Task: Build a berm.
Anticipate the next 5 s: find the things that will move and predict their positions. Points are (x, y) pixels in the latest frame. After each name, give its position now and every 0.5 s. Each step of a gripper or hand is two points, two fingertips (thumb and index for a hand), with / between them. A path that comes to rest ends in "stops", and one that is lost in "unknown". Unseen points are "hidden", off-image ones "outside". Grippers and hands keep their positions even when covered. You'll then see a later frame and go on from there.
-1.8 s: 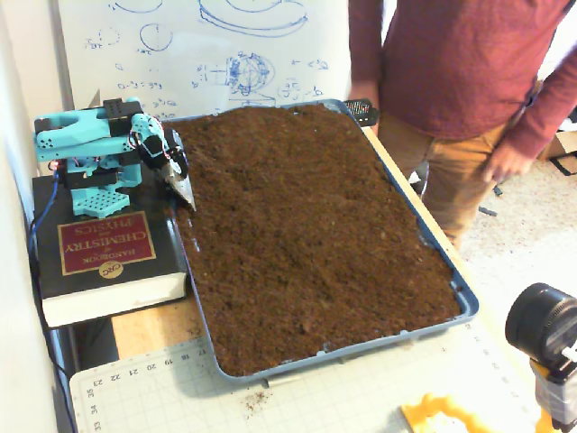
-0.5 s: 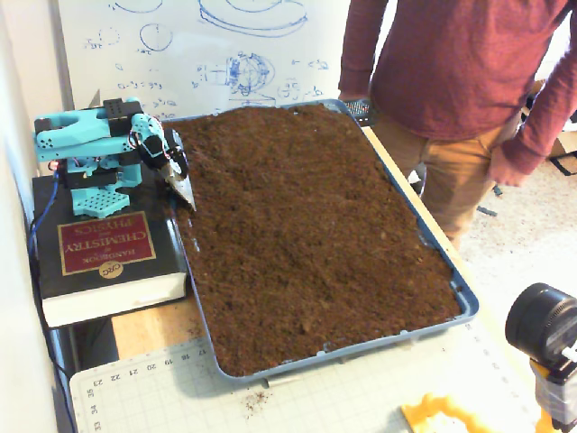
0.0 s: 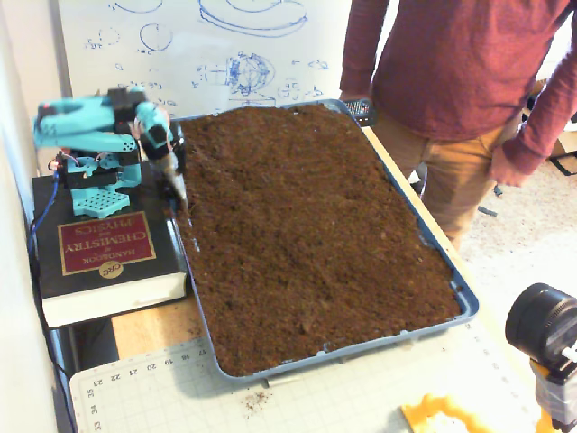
metal scoop blade: (175, 182) (201, 170) (219, 169) (225, 178) (236, 168) (245, 148) (237, 153) (225, 165) (213, 176) (216, 166) (222, 150)
robot gripper: (171, 177)/(181, 174) (198, 166)/(208, 163) (216, 164)/(226, 162) (223, 172)/(234, 169) (233, 163)/(244, 159) (241, 143)/(251, 139) (234, 148)/(244, 144) (223, 159)/(232, 155) (211, 170)/(221, 166) (212, 160)/(221, 155) (216, 145)/(224, 139)

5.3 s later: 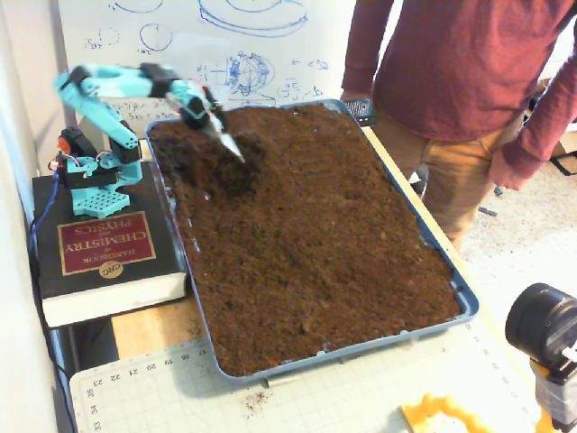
metal scoop blade: (225, 141) (204, 157) (197, 165) (211, 162) (225, 159) (232, 152) (243, 134) (240, 119) (215, 106) (178, 126) (181, 148)
robot gripper: (218, 135)/(225, 129) (198, 151)/(206, 146) (192, 159)/(201, 155) (206, 157)/(216, 152) (221, 154)/(231, 149) (227, 147)/(237, 142) (238, 129)/(248, 124) (234, 114)/(243, 109) (210, 101)/(220, 96) (176, 120)/(187, 116) (177, 142)/(188, 138)

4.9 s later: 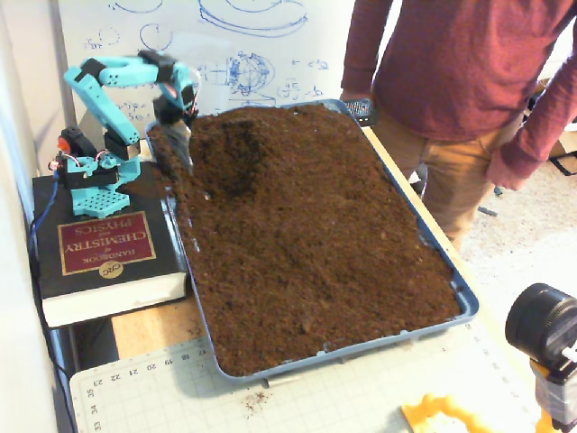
metal scoop blade: (180, 146) (182, 157) (191, 160) (200, 158) (206, 157) (217, 153) (233, 146) (246, 131) (222, 145) (209, 169) (203, 189)
robot gripper: (177, 140)/(188, 136) (179, 151)/(189, 147) (187, 154)/(198, 149) (196, 152)/(207, 147) (203, 151)/(214, 147) (214, 148)/(224, 143) (230, 141)/(240, 136) (241, 127)/(251, 121) (217, 140)/(226, 135) (202, 163)/(211, 156) (197, 183)/(207, 177)
hand on the left: (368, 111)/(359, 118) (368, 111)/(359, 118) (368, 111)/(359, 118) (368, 111)/(359, 118) (368, 111)/(359, 118) (345, 110)/(334, 116) (286, 107)/(270, 109) (246, 104)/(219, 110) (336, 107)/(322, 115) (362, 100)/(350, 108) (366, 102)/(355, 110)

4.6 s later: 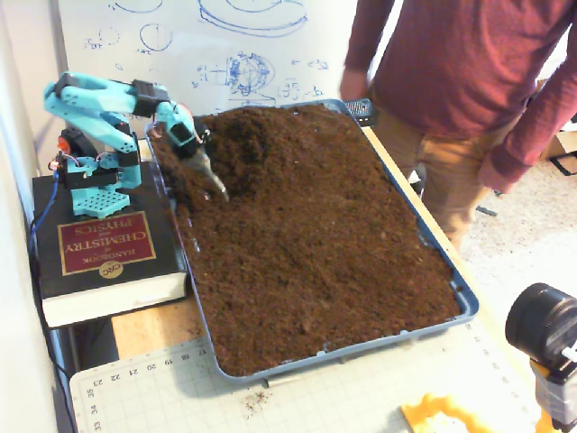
metal scoop blade: (207, 173) (202, 193) (204, 208) (235, 203) (251, 205) (258, 206) (266, 200) (277, 177) (270, 167) (234, 189) (212, 209)
robot gripper: (200, 168)/(209, 161) (197, 187)/(207, 181) (200, 202)/(211, 196) (230, 197)/(241, 191) (247, 199)/(258, 192) (255, 199)/(266, 193) (263, 193)/(274, 187) (272, 171)/(283, 164) (264, 161)/(274, 154) (229, 182)/(239, 176) (207, 201)/(217, 195)
hand on the left: (362, 97)/(350, 106) (367, 103)/(356, 111) (372, 107)/(361, 115) stops

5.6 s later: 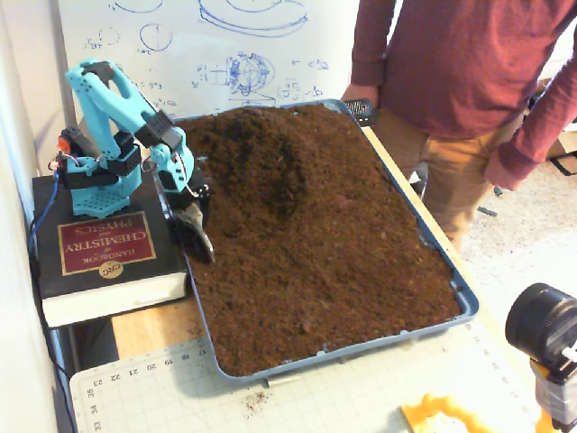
metal scoop blade: (197, 229) (214, 231) (238, 224) (235, 221) (225, 219) (236, 215) (254, 211) (272, 208) (276, 200) (275, 182) (262, 174)
robot gripper: (191, 222)/(202, 216) (210, 223)/(222, 218) (233, 216)/(244, 210) (230, 214)/(241, 208) (220, 212)/(231, 207) (232, 208)/(243, 203) (249, 204)/(260, 198) (267, 202)/(278, 195) (271, 194)/(281, 187) (268, 175)/(277, 168) (255, 167)/(264, 160)

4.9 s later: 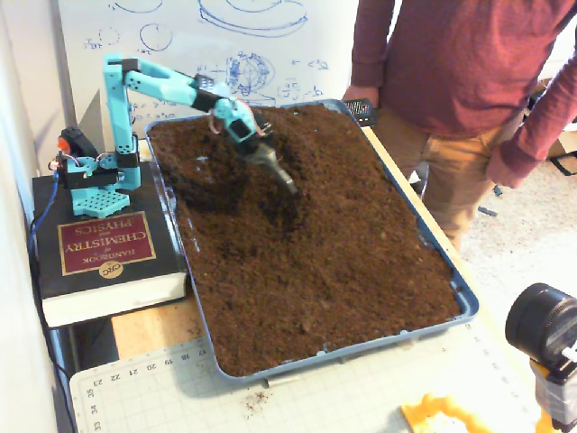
metal scoop blade: (273, 167) (240, 191) (242, 199) (251, 179) (265, 152) (273, 117) (297, 90) (329, 114) (333, 149) (321, 152) (305, 157)
robot gripper: (266, 161)/(274, 152) (235, 184)/(246, 179) (239, 192)/(250, 188) (247, 173)/(258, 168) (261, 147)/(270, 140) (267, 113)/(275, 106) (290, 87)/(298, 79) (323, 114)/(331, 105) (327, 149)/(334, 141) (315, 153)/(323, 145) (300, 156)/(307, 149)

